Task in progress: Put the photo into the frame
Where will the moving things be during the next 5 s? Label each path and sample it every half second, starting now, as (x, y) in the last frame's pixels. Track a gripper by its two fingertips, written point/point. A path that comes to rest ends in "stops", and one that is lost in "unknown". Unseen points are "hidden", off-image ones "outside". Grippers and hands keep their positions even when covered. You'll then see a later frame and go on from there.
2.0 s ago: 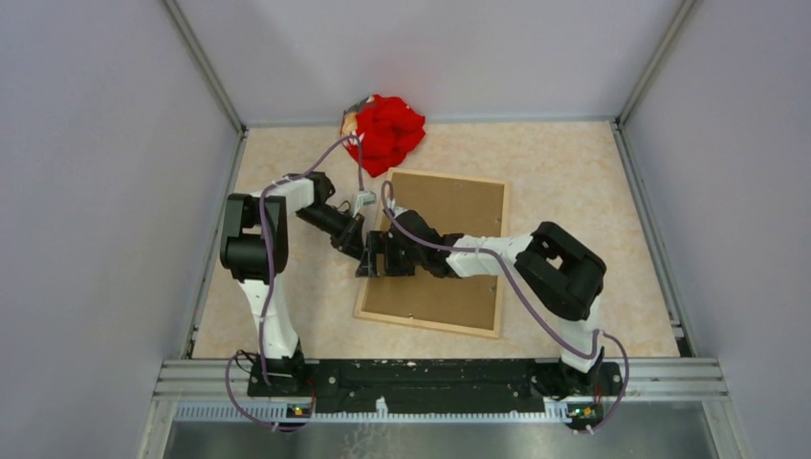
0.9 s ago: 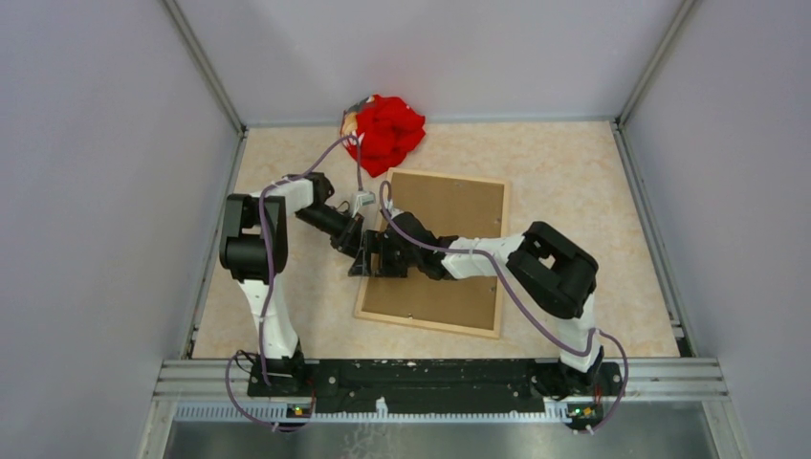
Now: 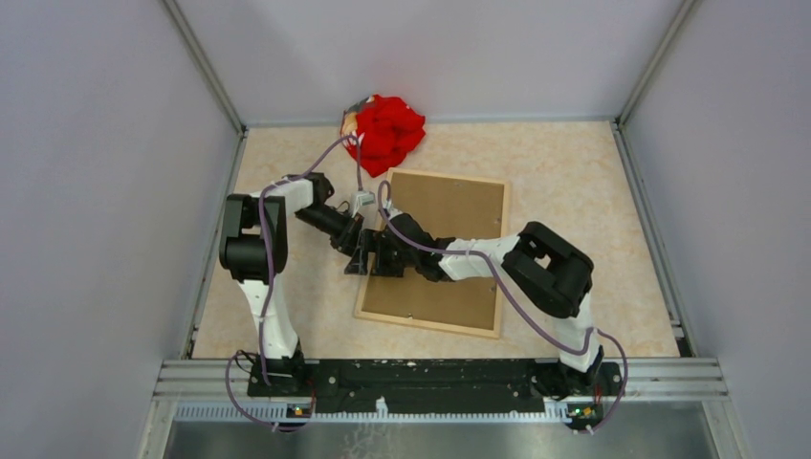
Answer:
robot's left gripper: (367, 260)/(367, 260) (356, 257)/(359, 261) (348, 264)/(351, 269) (364, 270)/(366, 275) (371, 272)/(372, 277) (381, 242)/(384, 243) stops
robot's right gripper: (347, 270)/(371, 272) (397, 227)/(425, 233) (490, 236)/(520, 252) (484, 228)/(512, 244) (490, 212)/(519, 228) (426, 191)/(450, 199) (396, 204)/(417, 209) (387, 209)/(405, 213) (383, 213)/(399, 217) stops

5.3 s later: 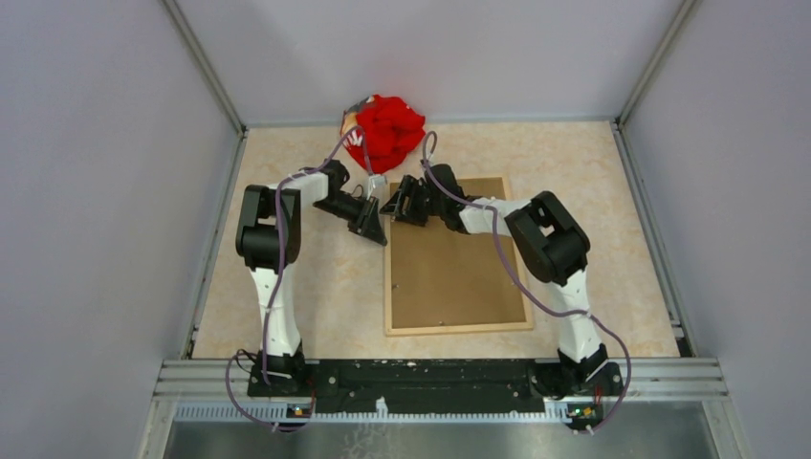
robot's left gripper: (385, 242)/(387, 243) (385, 242)/(387, 243) (386, 242)/(387, 243) (386, 242)/(387, 243) (386, 242)/(387, 243) (385, 242)/(387, 243) (384, 243)/(386, 244) (375, 264)/(377, 269) (385, 273)/(386, 279) (410, 306)/(410, 311) (407, 306)/(407, 315)
robot's right gripper: (381, 212)/(395, 219) (377, 213)/(392, 221) (379, 215)/(394, 223) (383, 218)/(399, 226) (380, 214)/(394, 220) (380, 213)/(393, 219) (386, 211)/(405, 220) (496, 175)/(523, 194) (494, 188)/(519, 207) (444, 167)/(469, 181) (430, 175)/(458, 187)

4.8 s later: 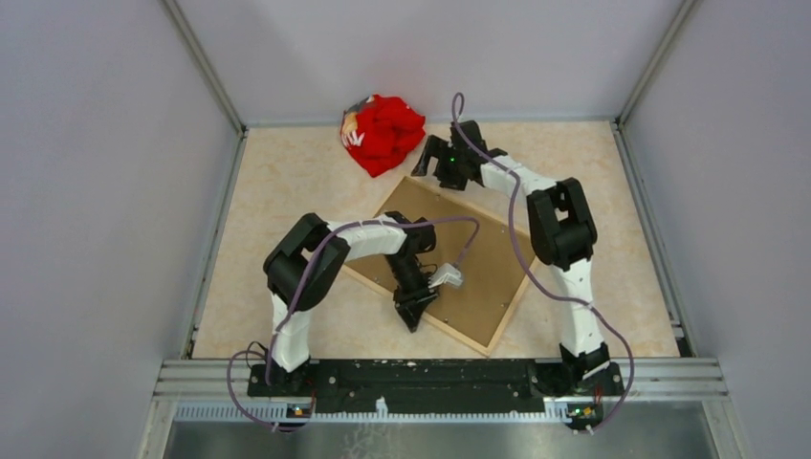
robot's left gripper: (415, 324)/(415, 329) (369, 215)/(375, 227) (349, 213)/(356, 217) (359, 243)/(363, 247) (360, 246)/(364, 250) (370, 254)/(372, 255) stops
robot's right gripper: (414, 175)/(440, 185) (481, 208)/(511, 224) (507, 275)/(537, 295) (513, 249)/(541, 269) (516, 215)/(546, 235) (420, 227)/(445, 238) (376, 220)/(398, 232) (368, 224)/(388, 236) stops

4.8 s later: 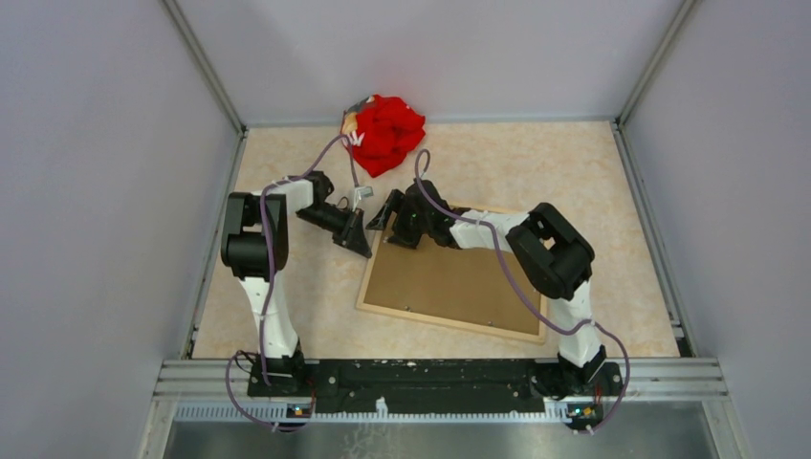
robot's left gripper: (371, 255)/(371, 255) (371, 255)/(371, 255) (371, 255)/(371, 255) (371, 255)/(371, 255) (371, 255)/(371, 255) (371, 255)/(371, 255) (368, 251)/(370, 253) (353, 242)/(360, 247) (342, 250)/(350, 262) (337, 255)/(342, 276) (342, 249)/(339, 281)
robot's right gripper: (368, 228)/(388, 240) (367, 227)/(386, 240) (366, 226)/(386, 239) (365, 225)/(384, 239) (365, 225)/(384, 239) (365, 225)/(384, 238) (371, 222)/(396, 227) (416, 322)/(433, 302) (429, 323)/(436, 313) (427, 311)/(428, 310) (392, 278)/(393, 278)

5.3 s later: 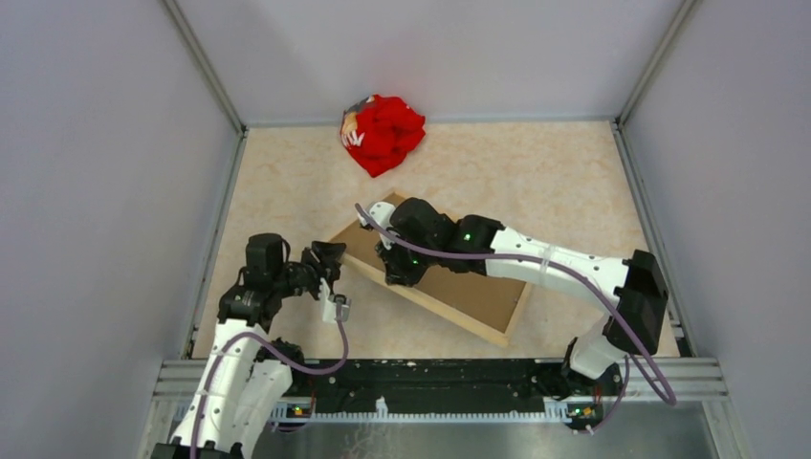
wooden picture frame with photo: (441, 261) (436, 252) (430, 241) (425, 236) (460, 212) (500, 193) (447, 241) (446, 245) (444, 250) stops
robot's left gripper: (346, 247)/(343, 259) (348, 234)/(346, 241) (345, 228)/(344, 235) (344, 218)/(343, 231) (331, 155)/(346, 196) (325, 166)/(345, 197) (312, 200)/(335, 220) (312, 216)/(335, 233) (312, 228)/(336, 241) (309, 233)/(337, 237) (304, 227)/(334, 234)
robot's right gripper: (390, 277)/(390, 276) (384, 268)/(401, 241) (418, 281)/(429, 251) (424, 254)/(426, 247) (441, 185)/(447, 180) (522, 157)/(528, 158) (502, 239)/(507, 242) (496, 254)/(502, 257) (503, 244)/(533, 256) (550, 228)/(587, 238) (561, 218)/(597, 230)

